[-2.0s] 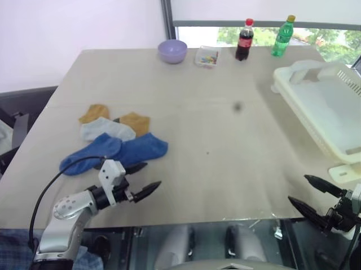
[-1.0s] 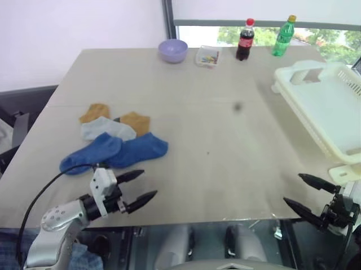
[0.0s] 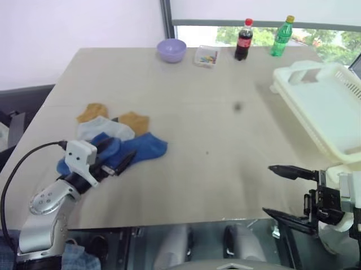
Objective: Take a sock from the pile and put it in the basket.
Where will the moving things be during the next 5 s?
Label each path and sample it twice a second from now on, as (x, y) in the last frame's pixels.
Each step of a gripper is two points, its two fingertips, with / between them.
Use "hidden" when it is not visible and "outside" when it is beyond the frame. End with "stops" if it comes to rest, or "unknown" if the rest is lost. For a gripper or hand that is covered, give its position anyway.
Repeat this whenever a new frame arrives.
blue sock: (91, 154) (91, 154) (91, 154) (102, 156) (129, 162) (184, 159) (213, 164) (214, 166) stops
blue sock: (136, 150) (136, 150) (136, 150) (136, 150) (136, 150) (136, 150) (136, 150) (136, 150) (136, 150) (137, 149) (147, 146)
left gripper: (114, 137)/(136, 151) (108, 145)/(132, 155) (102, 143)/(126, 152) (118, 150)/(130, 154) (151, 161)/(154, 162) (208, 157)/(210, 159) (237, 167)/(241, 172) (203, 146)/(215, 159) (172, 139)/(189, 151) (161, 143)/(172, 150) (167, 147)/(170, 148)
right gripper: (269, 167)/(262, 209) (269, 167)/(263, 206) (270, 168)/(263, 206) (270, 169)/(263, 206) (271, 167)/(263, 204) (278, 167)/(267, 201) (284, 166)/(272, 201) (281, 160)/(269, 194) (275, 158)/(264, 192) stops

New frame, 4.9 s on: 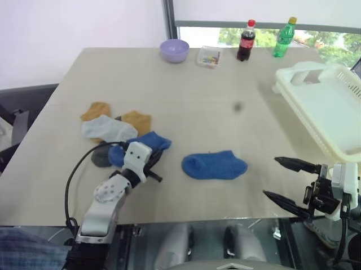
blue sock: (214, 166) (224, 165) (245, 164) stops
blue sock: (139, 148) (180, 136) (203, 133) (205, 132) (197, 131) (193, 131) (196, 133) (202, 135) (205, 135) (213, 133) (238, 154)
left gripper: (160, 149)/(163, 150) (197, 137)/(200, 139) (217, 133)/(228, 140) (216, 132)/(229, 142) (194, 127)/(207, 137) (186, 127)/(199, 135) (189, 129)/(202, 138) (184, 127)/(198, 134) (182, 126)/(188, 130) (192, 126)/(196, 128) (214, 147)/(217, 150)
right gripper: (274, 158)/(263, 191) (272, 154)/(261, 186) (271, 150)/(258, 180) (259, 143)/(246, 168) (247, 133)/(233, 146) (233, 134)/(222, 141) (226, 138)/(220, 142) (226, 141)/(223, 143) (229, 141)/(226, 143) (236, 134)/(233, 136) (263, 153)/(260, 156)

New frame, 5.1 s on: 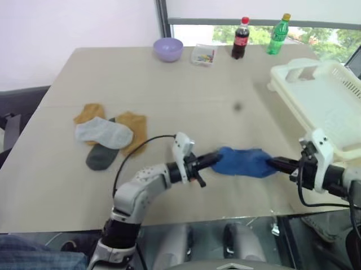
blue sock: (245, 163) (245, 163) (245, 163) (246, 163) (250, 165) (251, 167) (251, 169) (251, 169) (252, 170) (254, 170) (257, 169)
blue sock: (244, 160) (250, 155) (249, 158) (249, 160) (250, 163) (252, 166) (252, 167) (251, 167) (253, 168) (255, 167) (257, 165)
left gripper: (219, 152)/(222, 156) (219, 148)/(222, 151) (219, 152)/(222, 155) (221, 154)/(223, 156) (223, 154)/(227, 157) (225, 154)/(228, 158) (223, 153)/(228, 157) (215, 150)/(226, 158) (225, 157)/(232, 164) (238, 168)/(241, 172) (246, 162)/(249, 166)
right gripper: (270, 159)/(266, 161) (283, 159)/(279, 161) (280, 160)/(276, 162) (279, 163)/(275, 165) (284, 161)/(270, 169) (267, 152)/(256, 166) (261, 161)/(255, 177) (260, 161)/(253, 176) stops

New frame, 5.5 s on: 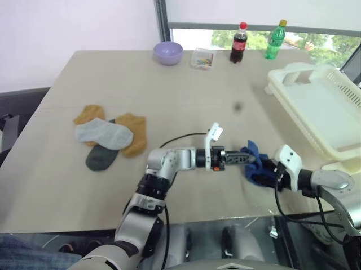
blue sock: (260, 168) (257, 169) (255, 169) (255, 168) (262, 169) (267, 169) (271, 174) stops
blue sock: (259, 164) (257, 166) (254, 167) (254, 165) (261, 166) (267, 167) (271, 170) (273, 171) stops
left gripper: (253, 156)/(256, 159) (250, 163)/(253, 165) (249, 175)/(252, 178) (252, 156)/(255, 159) (258, 163)/(260, 166) (269, 162)/(271, 164) (273, 165)/(276, 167) (275, 163)/(278, 165) (277, 165)/(280, 167) (276, 163)/(279, 165) (274, 152)/(277, 154)
right gripper: (259, 161)/(252, 177) (259, 161)/(252, 177) (259, 161)/(252, 177) (258, 160)/(250, 175) (262, 161)/(255, 178) (269, 163)/(262, 181) (280, 162)/(272, 179) (276, 166)/(265, 181) (291, 154)/(280, 168) (280, 171)/(270, 183) (273, 170)/(261, 180)

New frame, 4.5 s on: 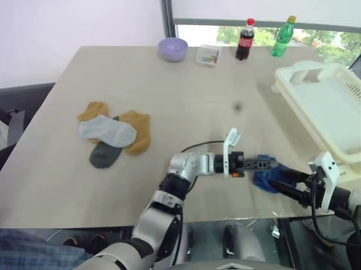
blue sock: (274, 174) (274, 173) (274, 173) (275, 173) (275, 173) (275, 173) (275, 172) (275, 172) (278, 174) (280, 175) (281, 175)
blue sock: (274, 173) (274, 172) (274, 171) (275, 171) (275, 172) (275, 172) (275, 171) (275, 171) (278, 173) (280, 174) (282, 174)
left gripper: (276, 163)/(279, 165) (274, 152)/(277, 154) (250, 146)/(253, 148) (261, 158)/(264, 160) (268, 158)/(271, 161) (265, 159)/(268, 161) (265, 159)/(268, 161) (267, 159)/(270, 161) (271, 161)/(274, 164) (275, 164)/(279, 167) (277, 166)/(280, 169)
right gripper: (280, 171)/(270, 183) (273, 170)/(261, 180) (274, 168)/(261, 178) (280, 159)/(267, 169) (294, 160)/(280, 169) (290, 158)/(278, 168) (273, 158)/(264, 166) (269, 163)/(264, 167) (280, 165)/(271, 170) (292, 168)/(279, 173) (298, 169)/(282, 175)

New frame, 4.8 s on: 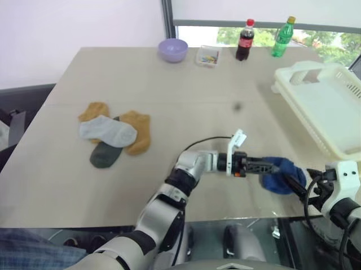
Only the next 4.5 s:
blue sock: (282, 175) (281, 174) (276, 168) (274, 149) (304, 125) (343, 100) (351, 126) (349, 132) (347, 132) (346, 131)
blue sock: (283, 175) (281, 173) (276, 167) (274, 148) (304, 123) (343, 98) (351, 126) (349, 132) (347, 131) (346, 130)
left gripper: (276, 166)/(280, 169) (277, 167)/(281, 169) (273, 163)/(277, 166) (248, 148)/(254, 162) (244, 130)/(253, 148) (246, 111)/(258, 132) (251, 104)/(263, 125) (238, 109)/(247, 128) (199, 134)/(210, 150) (168, 155)/(182, 169)
right gripper: (306, 169)/(285, 177) (286, 170)/(279, 173) (283, 166)/(279, 168) (283, 146)/(279, 149) (316, 123)/(313, 125) (359, 98)/(356, 102) outside (350, 103)/(346, 116) (314, 147)/(306, 160) (294, 178)/(283, 190)

